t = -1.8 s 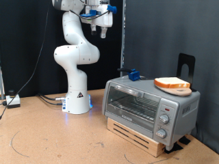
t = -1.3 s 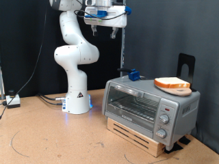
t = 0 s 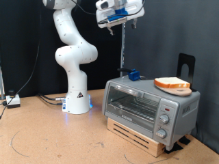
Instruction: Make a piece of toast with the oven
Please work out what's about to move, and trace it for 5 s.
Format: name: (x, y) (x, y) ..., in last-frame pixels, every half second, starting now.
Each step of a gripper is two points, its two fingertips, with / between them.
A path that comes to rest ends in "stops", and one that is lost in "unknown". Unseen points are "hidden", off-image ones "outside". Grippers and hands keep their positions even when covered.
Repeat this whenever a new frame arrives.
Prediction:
gripper: (115, 34)/(133, 28) (117, 38)/(132, 31) (118, 48)/(132, 42) (122, 50)/(134, 42) (122, 55)/(134, 45) (117, 63)/(128, 51) (108, 70)/(121, 59) (110, 74)/(121, 62) (105, 86)/(117, 75) (105, 91)/(117, 81) (107, 97)/(119, 87)

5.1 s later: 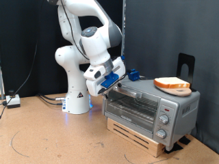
glass toaster oven door: (130, 108) (128, 109) (126, 111) (125, 112) (126, 110) (126, 111) (125, 112) (127, 110) (128, 109) (125, 111) (120, 117)
gripper: (107, 97)/(119, 87) (100, 104)/(114, 95) (97, 117)/(113, 108) (98, 122)/(114, 112) (102, 118)/(116, 106) (100, 119)/(114, 107) (95, 121)/(109, 109) (106, 116)/(118, 101) (111, 114)/(123, 99) (104, 115)/(117, 100) (89, 124)/(104, 112)

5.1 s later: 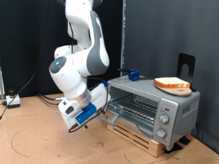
glass toaster oven door: (119, 118) (117, 124) (116, 125) (116, 128) (114, 135) stops
gripper: (87, 126)/(103, 114) (82, 134)/(99, 123) (85, 140)/(102, 129) (87, 145)/(104, 133) (79, 155)/(96, 145) (68, 158)/(87, 150) (67, 149)/(86, 138) (79, 137)/(94, 123) (86, 119)/(98, 103) (88, 107)/(100, 91) (107, 90)/(108, 73)

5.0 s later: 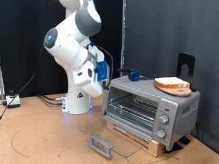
gripper: (107, 90)/(108, 73) (112, 80)/(108, 66) (125, 60)/(114, 54) (129, 45)/(119, 42) (127, 39)/(118, 33) (131, 45)/(120, 40) (129, 60)/(121, 55) (132, 65)/(125, 60) (134, 71)/(127, 66) (134, 75)/(127, 70) (136, 78)/(128, 73)

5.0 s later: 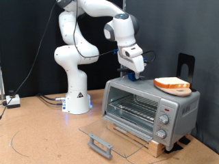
fork with blue grip block: (134, 75) (134, 75) (134, 74) (133, 68) (129, 64) (120, 68) (113, 70) (107, 72) (119, 72) (121, 76) (122, 80)
gripper: (136, 78)/(128, 73) (137, 79)/(130, 74) (136, 77)/(132, 75) (134, 70)/(130, 68) (131, 66)/(128, 64) (117, 72)/(116, 70) (102, 76)/(101, 74) (106, 75)/(105, 73) (119, 74)/(117, 72) (121, 79)/(119, 76) (120, 84)/(119, 80)

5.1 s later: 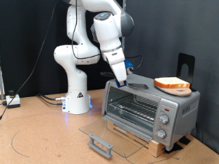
fork with blue grip block: (122, 81) (127, 81) (131, 79) (135, 77) (142, 79) (146, 80) (150, 80) (150, 78) (147, 77) (136, 78) (118, 79)
slice of bread: (172, 83) (172, 83) (172, 82) (172, 81) (172, 82) (172, 83) (173, 81) (173, 76) (171, 75) (159, 76) (142, 77)
gripper: (121, 84)/(119, 80) (126, 83)/(124, 80) (131, 81)/(129, 78) (134, 79)/(132, 77) (142, 81)/(139, 79) (146, 83)/(144, 80) (149, 83)/(147, 80) (150, 80)/(147, 78) (147, 80)/(145, 76) (135, 81)/(133, 78) (117, 81)/(116, 78)

